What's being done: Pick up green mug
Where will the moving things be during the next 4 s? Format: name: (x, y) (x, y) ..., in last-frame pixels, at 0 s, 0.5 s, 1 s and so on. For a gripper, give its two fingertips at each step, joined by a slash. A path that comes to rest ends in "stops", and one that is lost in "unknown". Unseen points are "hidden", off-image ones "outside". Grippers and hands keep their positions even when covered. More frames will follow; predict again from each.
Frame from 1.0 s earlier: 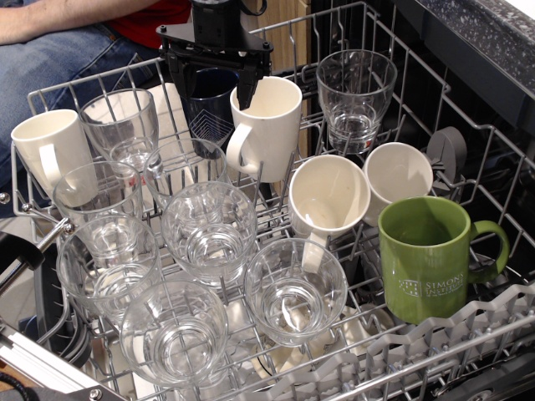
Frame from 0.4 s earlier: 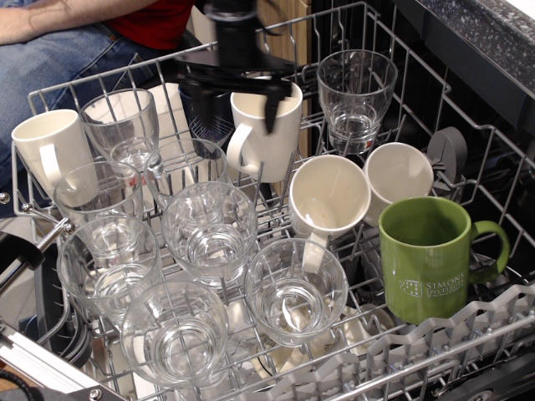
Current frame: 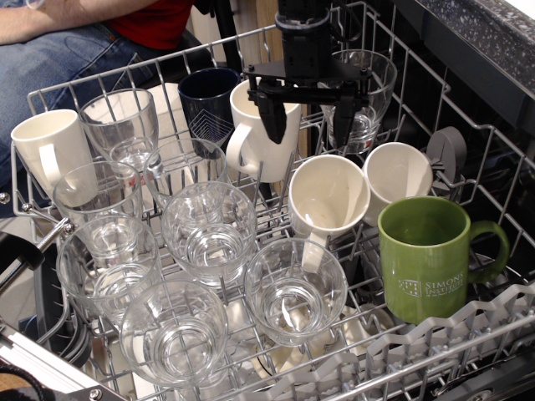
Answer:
green mug: (430, 258) (430, 258) (430, 258) (430, 258) (430, 258) (412, 262) (405, 263) (392, 270) (379, 277)
clear drinking glass: (295, 292) (295, 292) (295, 292) (295, 292) (295, 292) (295, 292) (295, 292) (289, 294) (283, 297)
robot gripper: (277, 143)/(339, 148) (335, 166)/(396, 176) (380, 172)/(445, 184) (410, 214)/(475, 229) (411, 244)/(476, 256) (406, 262)/(467, 274) (415, 276)/(459, 289) (411, 279)/(444, 289) (408, 282)/(429, 290)

